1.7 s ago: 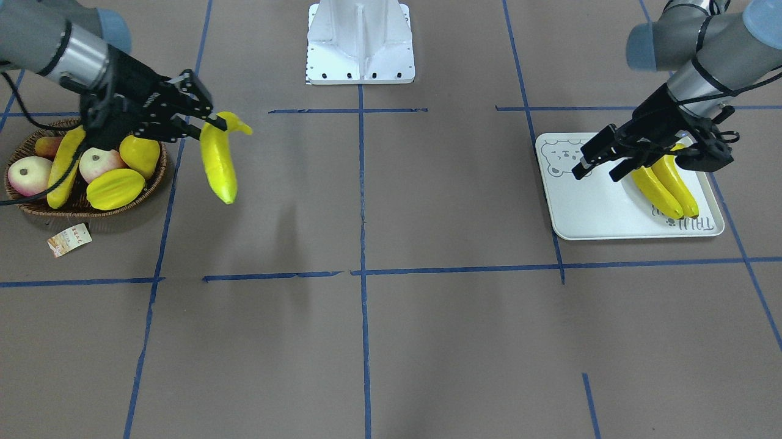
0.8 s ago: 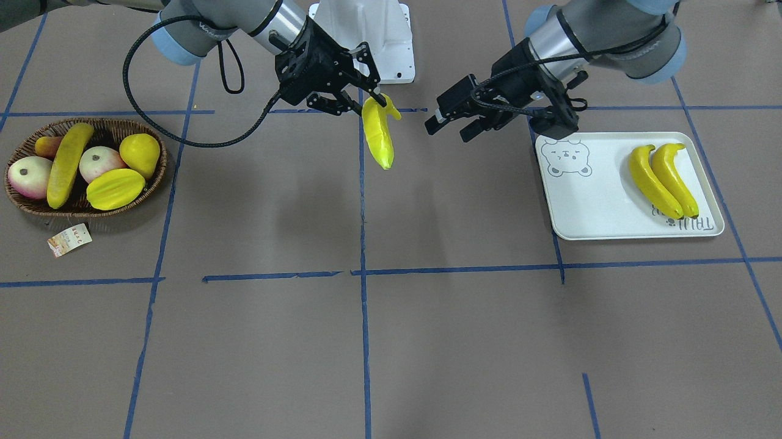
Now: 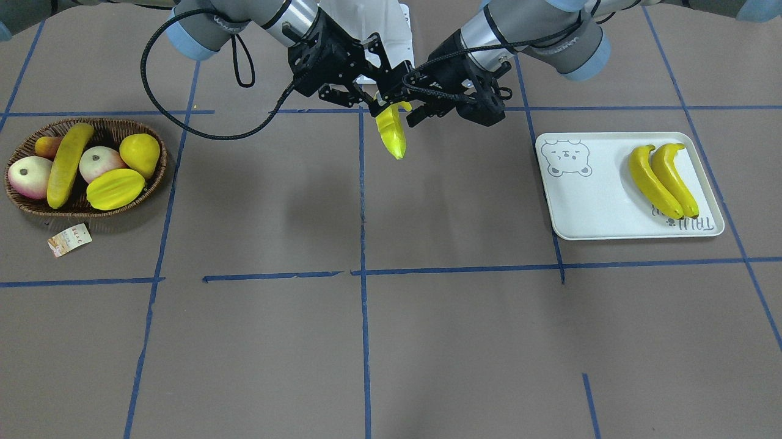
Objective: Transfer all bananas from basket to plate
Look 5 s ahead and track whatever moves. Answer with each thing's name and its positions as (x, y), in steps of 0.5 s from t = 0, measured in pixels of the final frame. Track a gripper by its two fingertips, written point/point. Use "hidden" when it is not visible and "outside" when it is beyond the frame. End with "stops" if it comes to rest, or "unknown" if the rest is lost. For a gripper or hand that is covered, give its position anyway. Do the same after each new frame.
bright yellow banana: (391, 129) (393, 127) (394, 124) (416, 140) (486, 161) (581, 179) (604, 186) (623, 191) stops
robot's left gripper: (408, 122)/(374, 112) (398, 125)/(367, 116) (388, 126)/(374, 123) (397, 137)/(384, 134) (480, 180)/(467, 182) (576, 190)/(564, 195) (617, 189)/(605, 195) (635, 185)/(605, 197) (620, 163)/(584, 175) (599, 159)/(562, 173) (581, 158)/(546, 172)
robot's right gripper: (397, 96)/(382, 109) (397, 95)/(383, 107) (399, 92)/(381, 108) (404, 77)/(367, 109) (389, 76)/(352, 107) (357, 88)/(318, 114) (343, 98)/(303, 122) (309, 110)/(269, 131) (226, 119)/(186, 133) (139, 124)/(97, 134) (104, 134)/(56, 140)

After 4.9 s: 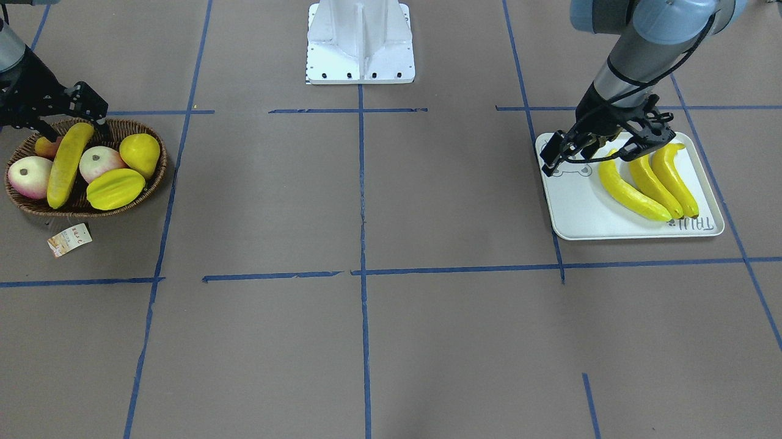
darker yellow banana: (66, 165) (66, 165) (66, 165) (65, 166) (63, 168) (73, 171) (87, 175) (122, 172) (218, 148) (315, 125) (352, 111)
robot's left gripper: (583, 158)/(547, 172) (578, 158)/(542, 172) (576, 159)/(540, 173) (574, 160)/(539, 173) (574, 160)/(538, 173) (573, 159)/(537, 173) (571, 159)/(534, 172) (557, 158)/(520, 167) (519, 158)/(487, 161) (489, 149)/(462, 149) (454, 143)/(432, 142)
robot's right gripper: (108, 133)/(60, 140) (95, 132)/(45, 137) (101, 131)/(53, 136) (100, 136)/(54, 140) (92, 141)/(53, 144) (59, 145)/(34, 147) (51, 130)/(25, 136) (141, 143)/(117, 154) (253, 116)/(232, 130) (338, 92)/(319, 107) (383, 68)/(367, 85)

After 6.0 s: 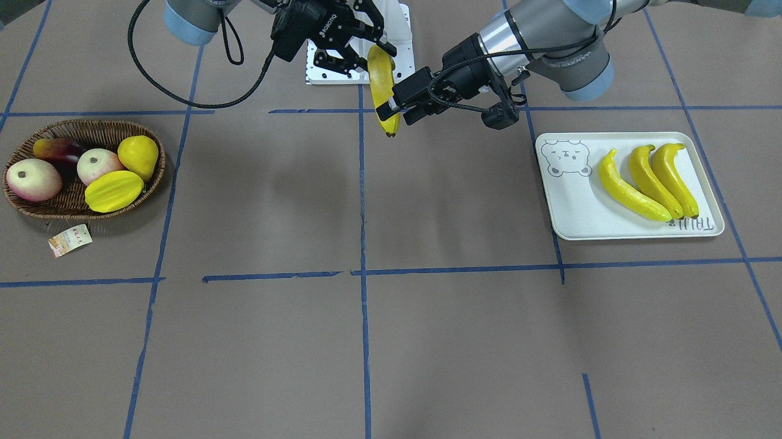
darker yellow banana: (382, 89) (384, 89) (386, 89) (400, 97) (466, 139) (526, 174) (568, 184) (589, 191) (591, 193) stops
robot's left gripper: (404, 120)/(380, 115) (393, 107)/(368, 101) (382, 101)/(371, 97) (384, 100)/(375, 96) (433, 147)/(423, 146) (533, 187)/(523, 189) (593, 192)/(582, 194) (610, 190)/(585, 196) (635, 177)/(602, 180) (755, 176)/(707, 175) outside
robot's right gripper: (397, 55)/(381, 74) (397, 56)/(381, 74) (397, 56)/(381, 74) (400, 40)/(370, 75) (385, 43)/(350, 77) (333, 91)/(288, 111) (298, 112)/(250, 127) (267, 125)/(218, 140) (173, 159)/(118, 173) (28, 203)/outside outside

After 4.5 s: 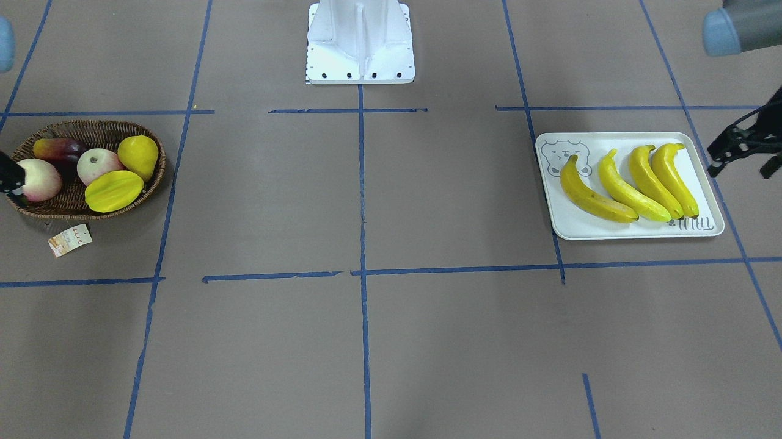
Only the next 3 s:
robot's left gripper: (753, 177)/(706, 175) outside outside stops
robot's right gripper: (29, 203)/outside outside outside outside outside outside outside

